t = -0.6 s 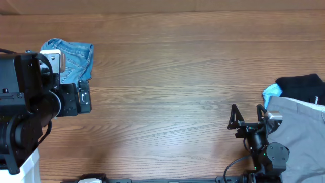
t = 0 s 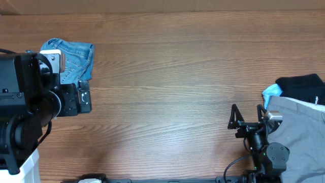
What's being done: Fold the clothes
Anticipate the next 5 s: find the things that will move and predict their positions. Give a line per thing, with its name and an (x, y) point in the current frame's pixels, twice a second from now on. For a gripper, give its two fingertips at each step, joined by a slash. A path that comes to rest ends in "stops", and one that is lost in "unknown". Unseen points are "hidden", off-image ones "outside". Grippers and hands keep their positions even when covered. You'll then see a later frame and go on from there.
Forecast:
robot's left gripper: (49, 91)/(88, 88) (50, 93)/(88, 90) (58, 81)/(94, 80) (76, 109)/(107, 109) (87, 107)/(115, 108) stops

